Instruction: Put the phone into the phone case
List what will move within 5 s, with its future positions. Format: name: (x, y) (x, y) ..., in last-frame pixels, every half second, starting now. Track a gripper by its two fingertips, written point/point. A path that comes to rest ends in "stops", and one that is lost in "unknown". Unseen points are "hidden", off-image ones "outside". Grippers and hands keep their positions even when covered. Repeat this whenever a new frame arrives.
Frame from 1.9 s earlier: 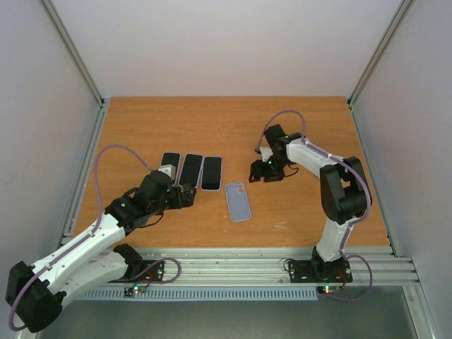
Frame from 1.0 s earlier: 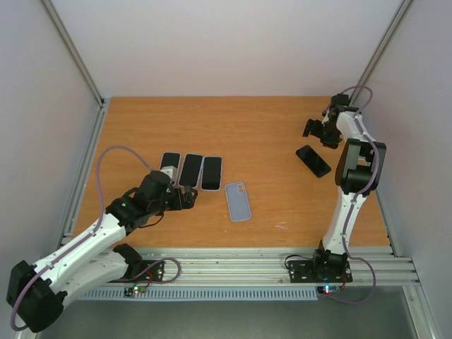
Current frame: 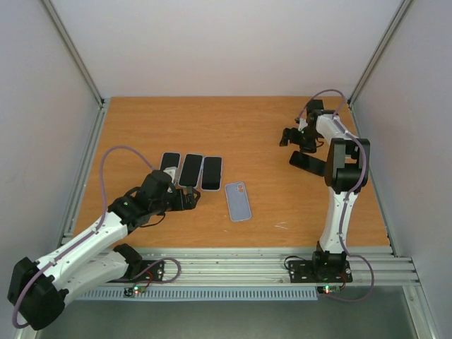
black phone: (309, 163) (309, 176) (317, 181) (317, 182) (314, 181) (310, 180) (302, 178) (295, 181) (282, 177) (257, 179) (238, 184)
robot's left gripper: (178, 196)/(200, 195) (179, 197)/(201, 195) (180, 198)/(201, 196) (179, 197)/(200, 195) (180, 198)/(201, 196) (180, 199)/(201, 197) (181, 199)/(202, 197) (187, 201)/(206, 197) (197, 200)/(214, 195) (204, 196)/(220, 191) (213, 188)/(224, 185)
robot's right gripper: (279, 149)/(298, 147) (273, 171)/(293, 167) (288, 179)/(311, 177) (306, 176)/(330, 178) (303, 176)/(325, 179) (295, 181)/(318, 179) (288, 183)/(307, 180) (286, 185)/(303, 181) (272, 184)/(289, 179) (247, 190)/(262, 180) (229, 198)/(243, 185)

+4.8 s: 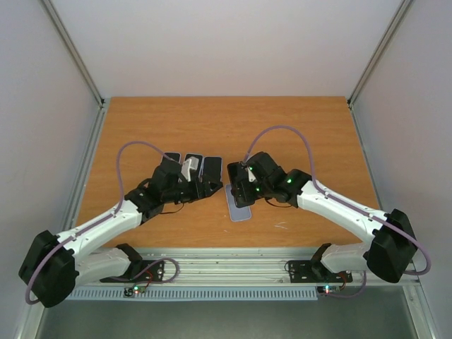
black phone: (241, 184) (232, 185) (227, 185) (221, 184) (219, 183) (220, 182) (221, 182) (223, 182) (227, 184) (237, 187) (241, 194)
robot's left gripper: (210, 189)/(223, 185) (218, 187)/(224, 185) (222, 185)/(223, 185) (218, 185)/(219, 185) (209, 186)/(210, 186) (212, 183)/(213, 183) (214, 183)/(214, 183) (215, 184)/(215, 184) (216, 184)/(216, 185) (209, 190)/(215, 189) (210, 201)/(222, 198)
robot's right gripper: (233, 197)/(248, 184) (222, 199)/(236, 185) (220, 198)/(234, 184) (218, 200)/(234, 181) (228, 195)/(238, 180) (229, 190)/(231, 182) (230, 188)/(231, 183) (229, 187)/(229, 183) (231, 186)/(231, 185) (240, 188)/(240, 188) (242, 195)/(243, 194)

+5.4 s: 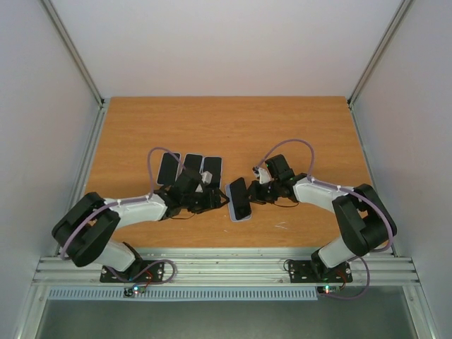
black phone: (240, 198) (238, 199) (236, 201) (234, 202) (238, 206) stops
robot's left gripper: (217, 204)/(230, 201) (223, 204)/(236, 200) (226, 204)/(238, 200) (226, 204)/(236, 201) (225, 208)/(236, 205) (223, 214)/(233, 212) (228, 218)/(237, 217) (229, 221)/(236, 221) stops
robot's right gripper: (241, 199)/(242, 198) (240, 200)/(240, 200) (236, 202)/(237, 202) (235, 202)/(235, 202) (239, 210)/(243, 209) (245, 214)/(252, 211) (249, 222)/(252, 221) (247, 223)/(247, 223) (252, 223)/(253, 222) (248, 223)/(248, 223) (247, 225)/(247, 225)

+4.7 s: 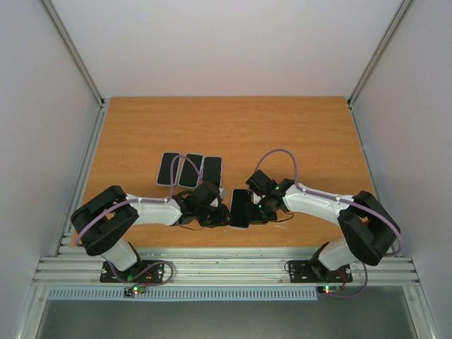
robot's left gripper: (230, 222)/(235, 222) (230, 222)/(235, 222) (225, 222)/(233, 221) (226, 204)/(236, 204) (226, 202)/(236, 203) (228, 203)/(236, 204) (228, 204)/(237, 205) (223, 208)/(233, 210) (224, 217)/(235, 219) (227, 219)/(235, 220) (227, 220)/(236, 221)
robot's right gripper: (247, 224)/(247, 224) (248, 225)/(248, 225) (248, 223)/(249, 223) (252, 200)/(255, 199) (249, 193)/(251, 192) (250, 193)/(250, 193) (250, 196)/(250, 196) (247, 201)/(250, 199) (249, 223)/(253, 221) (245, 225)/(247, 224) (245, 226)/(246, 226)

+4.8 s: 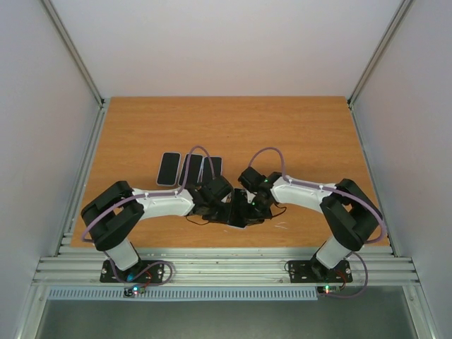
black phone: (239, 208) (239, 208) (239, 208) (239, 208) (239, 208) (234, 211) (231, 215) (231, 216) (229, 216) stops
lavender phone case: (239, 208) (239, 208) (239, 208) (239, 208) (239, 208) (234, 211) (231, 215) (231, 216) (229, 216) stops
robot's left gripper: (228, 220)/(236, 221) (220, 218)/(233, 220) (225, 207)/(248, 215) (226, 209)/(250, 218) (228, 209)/(250, 219) (221, 215)/(239, 224) (223, 217)/(240, 225) (220, 217)/(242, 230) (219, 218)/(241, 233) (223, 219)/(241, 229) (215, 220)/(234, 230)
robot's right gripper: (245, 226)/(246, 226) (246, 216)/(250, 214) (263, 196)/(280, 190) (264, 200)/(281, 193) (259, 202)/(276, 195) (253, 199)/(265, 195) (243, 199)/(251, 198) (244, 198)/(253, 196) (247, 201)/(256, 199) (247, 201)/(256, 199) (243, 202)/(251, 200)

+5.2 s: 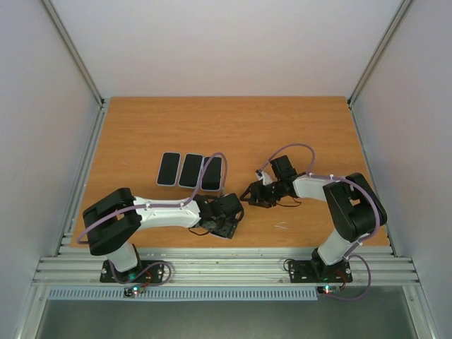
black phone: (226, 218) (226, 218) (226, 218) (226, 218) (230, 209) (236, 197) (235, 184) (233, 175) (234, 171) stops
lavender phone case: (226, 218) (226, 218) (226, 218) (226, 218) (230, 209) (236, 197) (235, 184) (233, 175) (234, 171) stops
robot's left gripper: (216, 220)/(234, 230) (216, 221)/(234, 229) (216, 221)/(234, 229) (216, 221)/(234, 229) (216, 221)/(234, 229) (220, 211)/(239, 219) (226, 184)/(245, 191) (224, 177)/(242, 182) (222, 174)/(245, 179) (211, 157)/(237, 160) (142, 162)/(170, 156)
robot's right gripper: (241, 202)/(248, 201) (238, 201)/(242, 200) (237, 203)/(240, 202) (239, 201)/(239, 201) (244, 197)/(249, 194) (249, 197)/(259, 192) (269, 195)/(289, 186) (275, 198)/(296, 190) (276, 198)/(298, 189) (288, 187)/(315, 177) (307, 184)/(339, 175)

